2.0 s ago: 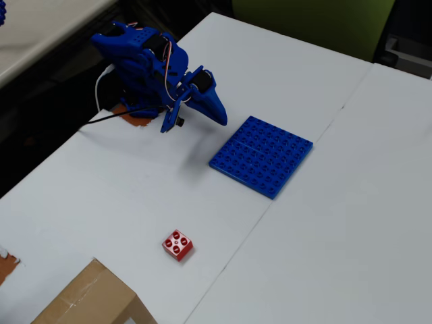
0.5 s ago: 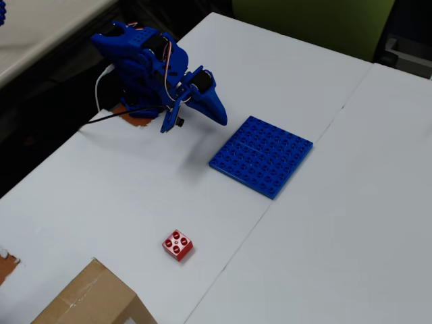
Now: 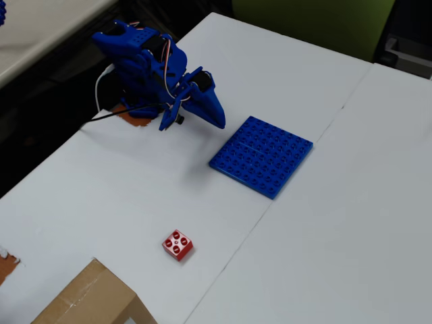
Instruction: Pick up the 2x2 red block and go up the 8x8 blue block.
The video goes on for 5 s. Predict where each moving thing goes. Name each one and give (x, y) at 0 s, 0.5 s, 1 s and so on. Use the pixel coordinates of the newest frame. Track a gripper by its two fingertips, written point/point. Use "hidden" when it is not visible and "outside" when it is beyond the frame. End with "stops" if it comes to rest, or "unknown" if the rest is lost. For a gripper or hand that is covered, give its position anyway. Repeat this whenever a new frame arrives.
gripper: (221, 130)/(221, 130) (221, 119)/(221, 119) (218, 119)/(218, 119) (220, 161)/(220, 161) (194, 201)/(194, 201) (172, 225)/(172, 225) (165, 244)/(177, 231) (162, 250)/(178, 236) (169, 257)/(185, 243) (173, 255)/(194, 236) (173, 251)/(193, 232)

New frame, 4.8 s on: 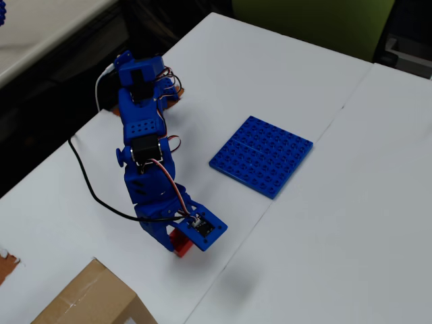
red 2x2 block: (180, 242) (180, 243) (183, 234) (190, 213) (198, 191) (210, 169) (225, 148) (240, 130) (249, 128) (258, 126) (260, 122)
gripper: (173, 252)/(193, 233) (173, 250)/(187, 237) (173, 250)/(185, 239) (176, 234)/(187, 221) (195, 204)/(204, 191) (205, 171)/(209, 159) (230, 144)/(227, 134) (247, 129)/(238, 122) (258, 121)/(246, 116) (266, 126)/(253, 120) (269, 121)/(255, 116)

